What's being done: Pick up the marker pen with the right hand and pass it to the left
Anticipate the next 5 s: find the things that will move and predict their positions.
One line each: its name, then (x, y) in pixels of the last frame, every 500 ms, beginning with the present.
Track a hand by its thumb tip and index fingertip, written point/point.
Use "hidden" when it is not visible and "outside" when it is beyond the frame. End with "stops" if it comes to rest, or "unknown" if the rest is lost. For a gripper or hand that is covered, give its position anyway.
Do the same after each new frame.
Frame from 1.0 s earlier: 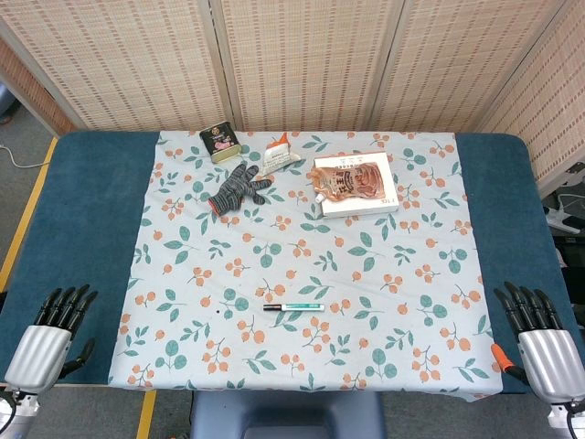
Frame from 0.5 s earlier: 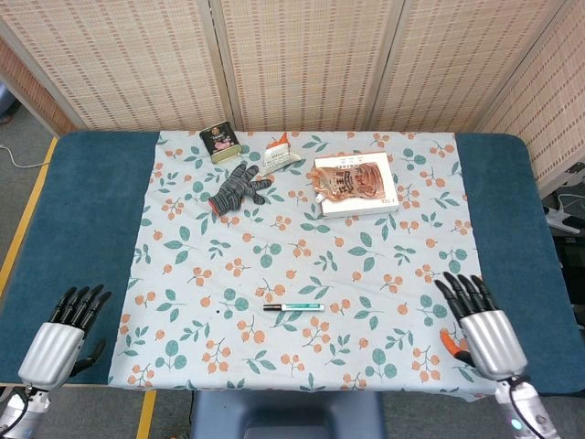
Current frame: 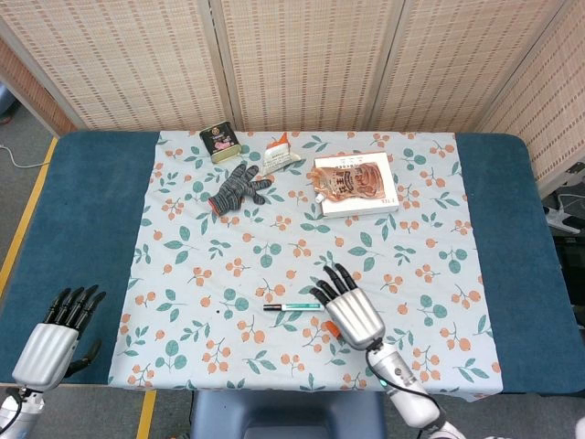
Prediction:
marker pen with black cap: (293, 307) (293, 307) (293, 307) (293, 309) (293, 310) (292, 306) (285, 296) (277, 294) (272, 295) (269, 299) (269, 300)
left hand: (100, 341)/(105, 293) (98, 340)/(102, 292) (97, 339)/(101, 291) (96, 339)/(101, 290) (97, 339)/(103, 291) (101, 338)/(110, 292) (170, 310)/(181, 287) (225, 305)/(235, 278) (239, 306)/(246, 288) (242, 303)/(246, 293) (244, 302)/(246, 294)
right hand: (326, 323)/(311, 291) (296, 317)/(282, 292) (303, 314)/(293, 290) (301, 315)/(291, 294) (300, 316)/(291, 295) (299, 311)/(291, 293) (294, 303)/(287, 284) (286, 302)/(280, 285) (282, 301)/(276, 285) (279, 305)/(273, 289) (278, 306)/(272, 290)

